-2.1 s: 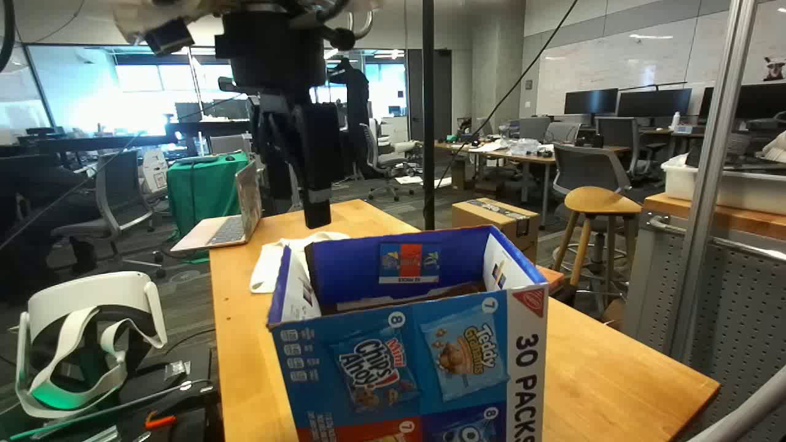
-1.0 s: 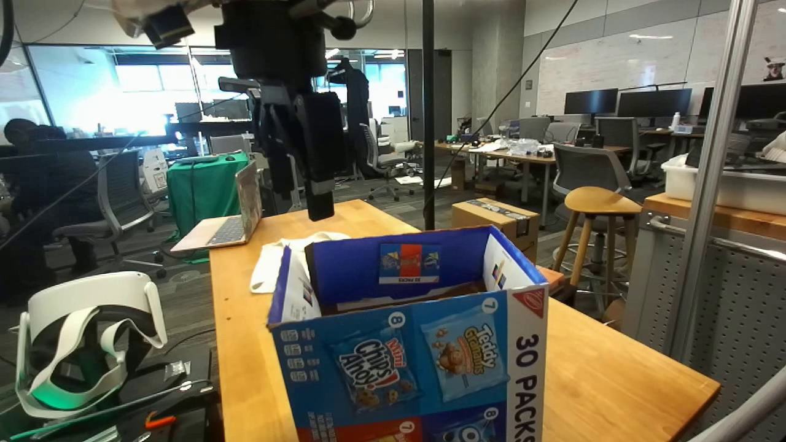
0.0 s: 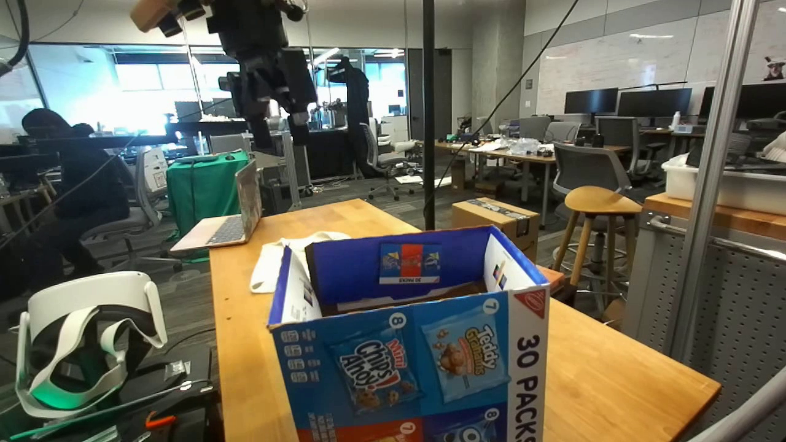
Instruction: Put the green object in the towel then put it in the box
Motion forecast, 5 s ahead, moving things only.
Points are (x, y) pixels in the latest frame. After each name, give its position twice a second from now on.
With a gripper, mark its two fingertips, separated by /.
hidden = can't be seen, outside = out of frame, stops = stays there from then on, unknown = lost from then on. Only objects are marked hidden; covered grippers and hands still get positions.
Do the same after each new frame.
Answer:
gripper: (305, 146)/(269, 149) (279, 132)/(246, 142) (295, 179)/(267, 181) (333, 216)/(305, 211) (354, 245)/(325, 236) (363, 271)/(335, 259) (361, 294)/(333, 279) (358, 305)/(330, 289) (357, 306)/(331, 289) (352, 305)/(326, 289) (362, 307)/(336, 291)

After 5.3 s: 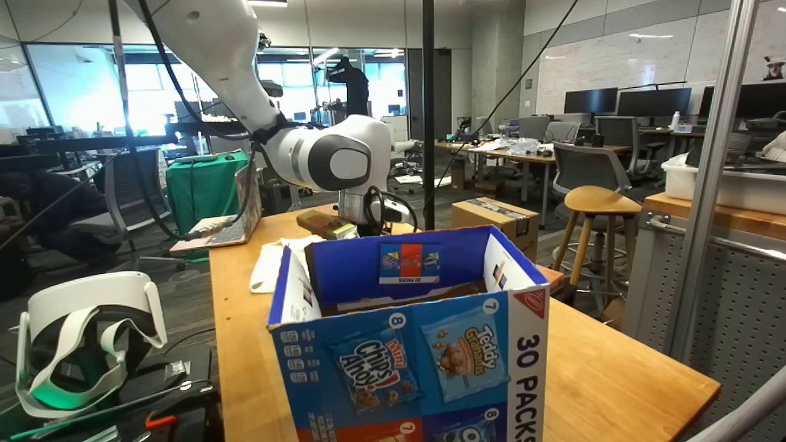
green plush toy: hidden hidden hidden (346, 236) (318, 201) (305, 203) (295, 203) (294, 208) (298, 220) (304, 228) (318, 232)
gripper: (368, 311)/(342, 295) (369, 318)/(350, 305) (376, 310)/(356, 299) (369, 241)/(348, 236) (341, 205)/(320, 203) (328, 205)/(306, 204) (312, 203)/(289, 203) (314, 211)/(291, 210) (315, 225)/(291, 222) (321, 232)/(297, 230) (332, 234)/(309, 231)

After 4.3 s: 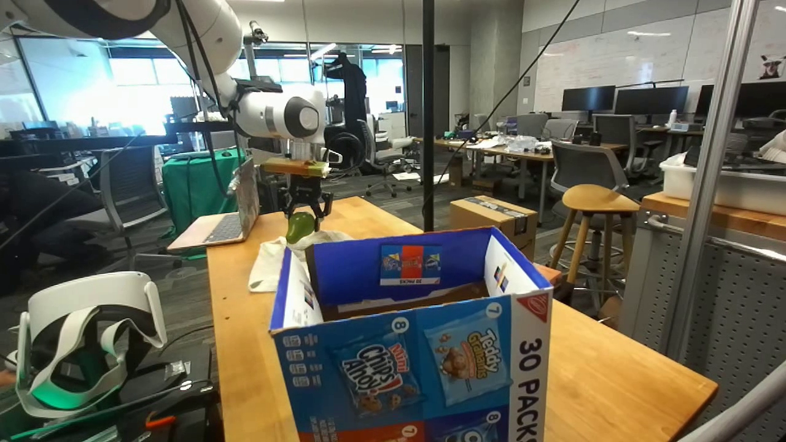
green plush toy: (300, 227) (313, 231) (327, 235) (340, 245) (335, 242) (314, 240) (311, 250) stops
gripper: (317, 231)/(294, 229) (328, 234)/(305, 231) (341, 237)/(318, 235) (354, 250)/(330, 248) (349, 245)/(325, 244) (326, 242)/(301, 240) (330, 237)/(296, 234) (385, 223)/(350, 226) (403, 228)/(369, 231) (397, 252)/(362, 253) (388, 272)/(364, 271)

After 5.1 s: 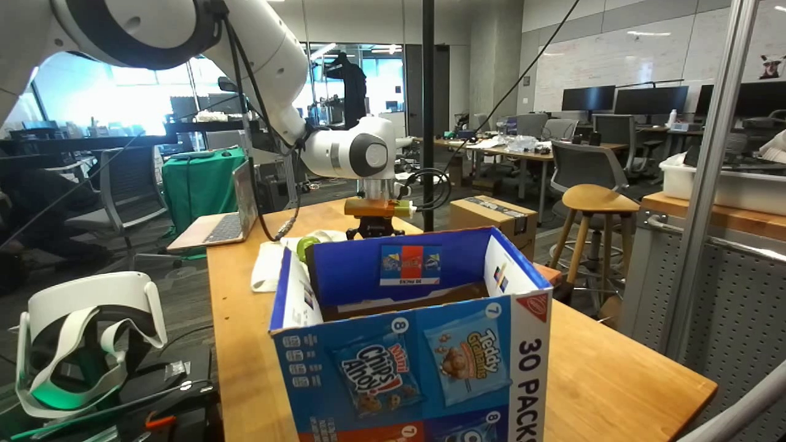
white towel: (308, 262) (312, 262) (302, 257) (291, 253) (284, 252) (283, 262) (282, 269) stops
gripper: (387, 272)/(365, 272) (382, 259)/(380, 259) (365, 227)/(363, 227) (304, 198)/(302, 199) (241, 213)/(239, 214) (257, 229)/(247, 231) (276, 234)/(241, 238) (282, 200)/(239, 203) (289, 223)/(247, 217) (310, 242)/(271, 234) (305, 254)/(268, 250)

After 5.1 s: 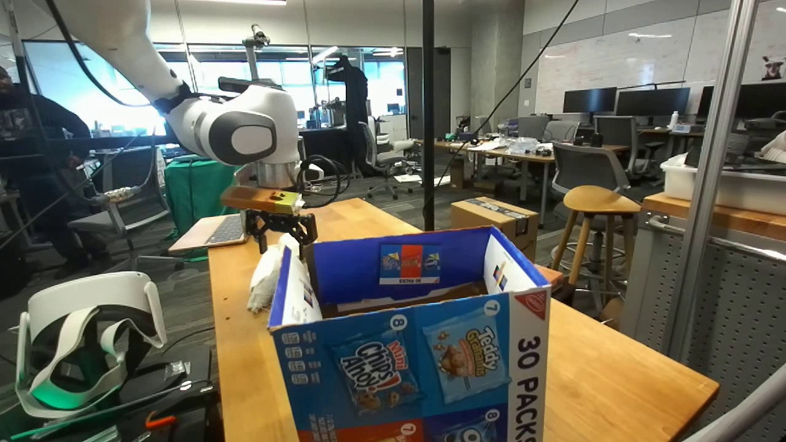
white towel: (282, 269) (282, 269) (284, 269) (288, 265) (289, 247) (277, 229) (275, 227) (270, 225) (271, 227) (276, 233) (276, 237)
gripper: (303, 257)/(266, 252) (298, 281)/(263, 275) (292, 300)/(264, 295) (282, 286)/(275, 286) (289, 243)/(286, 243) (270, 216)/(267, 217) (273, 211)/(270, 213) (259, 205)/(256, 206) (270, 205)/(268, 206) (287, 217)/(284, 217) (283, 227)/(280, 227)

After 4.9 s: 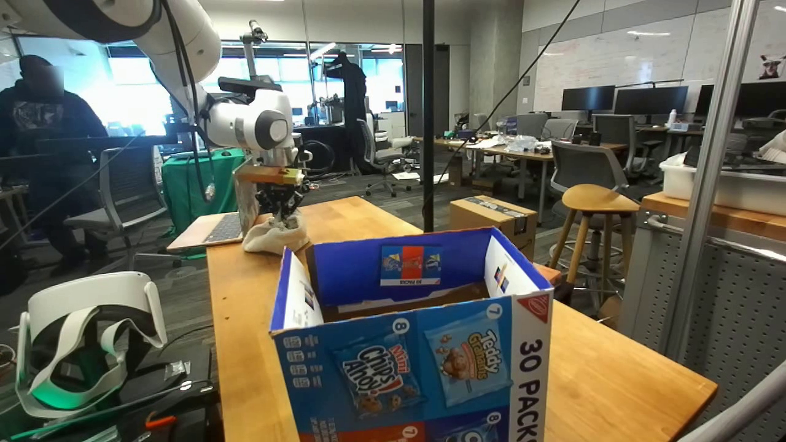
gripper: (285, 225)/(282, 225) (288, 234)/(285, 234) (305, 252)/(302, 252) (375, 269)/(372, 269) (403, 282)/(394, 282) (378, 272)/(352, 271) (357, 246)/(325, 245) (349, 224)/(317, 224) (343, 210)/(311, 211) (347, 233)/(314, 233) (373, 250)/(339, 253)

